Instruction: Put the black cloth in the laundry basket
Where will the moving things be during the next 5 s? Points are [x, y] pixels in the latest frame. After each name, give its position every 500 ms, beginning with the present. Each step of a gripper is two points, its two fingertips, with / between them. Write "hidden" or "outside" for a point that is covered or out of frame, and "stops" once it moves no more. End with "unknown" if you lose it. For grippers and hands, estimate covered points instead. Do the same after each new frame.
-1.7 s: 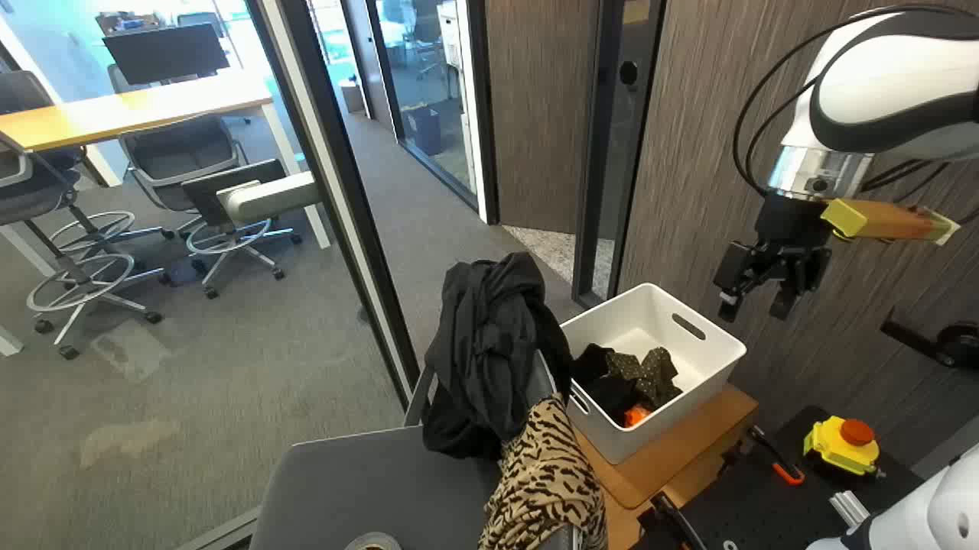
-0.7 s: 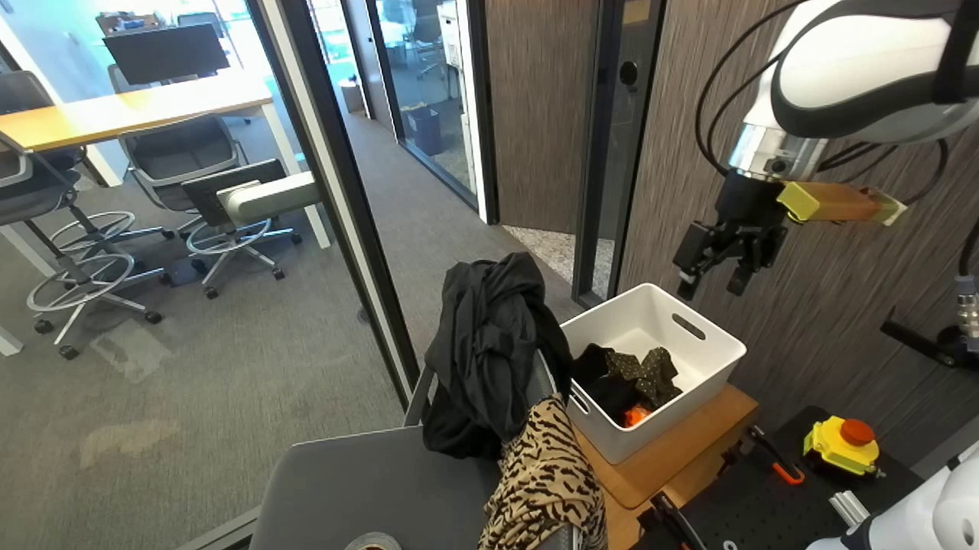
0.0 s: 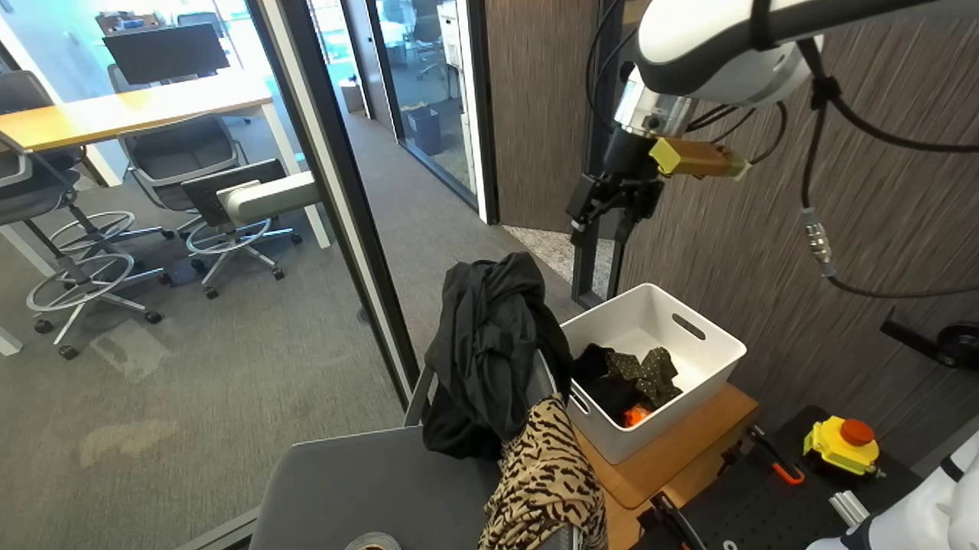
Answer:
black cloth: [493, 353] [493, 353] [494, 355] [495, 357] [496, 359] [496, 359] [495, 358] [493, 354] [492, 350] [511, 312] [578, 296]
gripper: [618, 241]/[577, 245] [547, 237]/[507, 236] [513, 267]/[472, 271] [520, 286]/[477, 296] [523, 287]/[479, 298] [520, 289]/[483, 299] [510, 290]/[490, 296] [505, 284]/[492, 287] [506, 280]/[493, 282] [539, 233]/[527, 234] [633, 197]/[619, 198]

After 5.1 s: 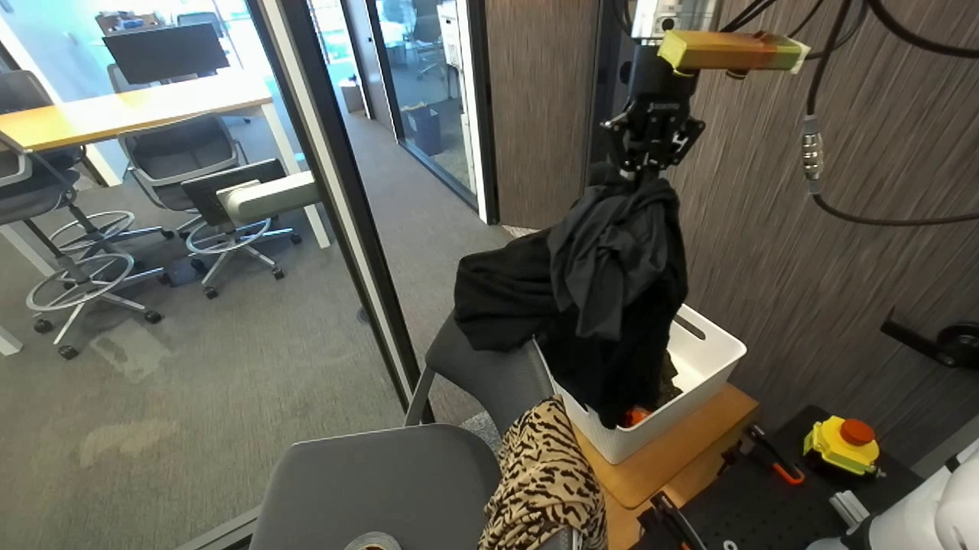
black cloth: [589, 295] [652, 318] [655, 338] [654, 359] [653, 379] stops
gripper: [645, 196]/[631, 197] [708, 223]/[693, 225] [721, 266]/[707, 268] [696, 312]/[684, 314] [666, 344]/[655, 345] [649, 347]/[638, 349] [637, 353]/[626, 354] [634, 352]/[622, 353] [636, 323]/[602, 325] [636, 286]/[594, 295] [652, 278]/[608, 296]

